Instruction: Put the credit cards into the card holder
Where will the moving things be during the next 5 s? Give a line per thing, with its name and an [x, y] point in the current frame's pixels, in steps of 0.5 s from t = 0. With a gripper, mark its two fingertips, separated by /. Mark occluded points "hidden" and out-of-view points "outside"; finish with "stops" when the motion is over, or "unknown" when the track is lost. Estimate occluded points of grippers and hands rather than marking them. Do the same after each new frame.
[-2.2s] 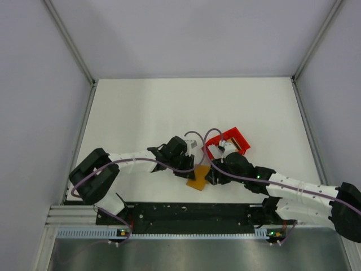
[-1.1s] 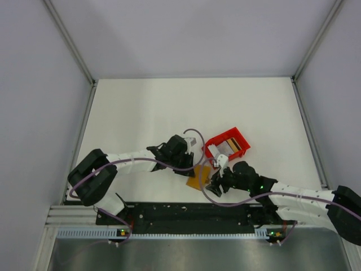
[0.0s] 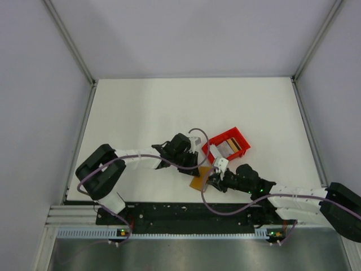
mustard yellow card holder: [201, 178] [203, 179] [205, 181] [206, 183] [206, 184] [194, 178] [190, 174] [189, 172] [188, 171] [190, 170] [191, 170]
robot's left gripper: [197, 175]/[199, 175] [198, 174]/[200, 174] [198, 175]/[201, 175] [202, 177]/[206, 178] [203, 180]/[206, 181] [190, 176]/[193, 176] [184, 173]/[187, 173] [182, 171]/[185, 170] [182, 168]/[185, 168] [185, 167]/[187, 167] [186, 167]/[188, 167]
robot's right gripper: [206, 180]/[207, 178] [205, 180]/[207, 177] [208, 176]/[213, 169] [219, 173]/[225, 172] [216, 181]/[220, 180] [202, 173]/[205, 173] [195, 156]/[196, 156] [198, 162]/[198, 162] [197, 168]/[197, 168] [195, 170]/[195, 170] [196, 163]/[196, 163]

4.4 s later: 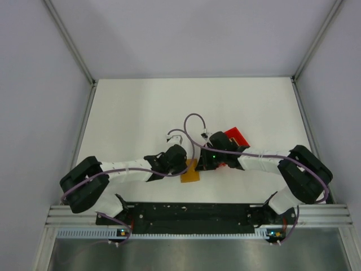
mustard yellow card holder: [190, 171] [191, 170] [192, 171] [195, 172] stops
robot's left gripper: [185, 168]/[187, 168] [186, 167]/[188, 167] [187, 167]/[191, 167] [190, 170]/[191, 170] stops
robot's right gripper: [195, 169]/[195, 169] [195, 165]/[195, 165] [203, 169]/[203, 169] [202, 169]/[202, 169] [201, 169]/[201, 169] [200, 169]/[200, 169] [199, 169]/[200, 169] [199, 169]/[200, 169] [201, 165]/[202, 165] stops

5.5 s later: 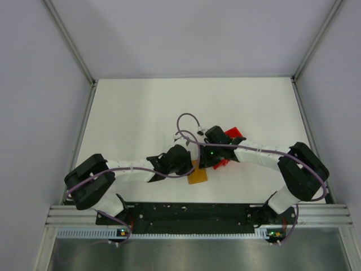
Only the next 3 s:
red plastic bin: [226, 147] [226, 147] [226, 147] [226, 147] [226, 147] [229, 143] [234, 138]
robot's left gripper: [192, 169]/[194, 170] [192, 169]/[194, 170] [192, 169]/[194, 170] [192, 169]/[194, 169] [184, 166]/[194, 167] [174, 166]/[191, 167] [155, 159]/[172, 155]
robot's right gripper: [199, 167]/[200, 167] [200, 169]/[201, 168] [199, 169]/[200, 168] [199, 169]/[200, 169] [200, 159]/[204, 158] [211, 166]/[216, 165] [214, 161]/[221, 160]

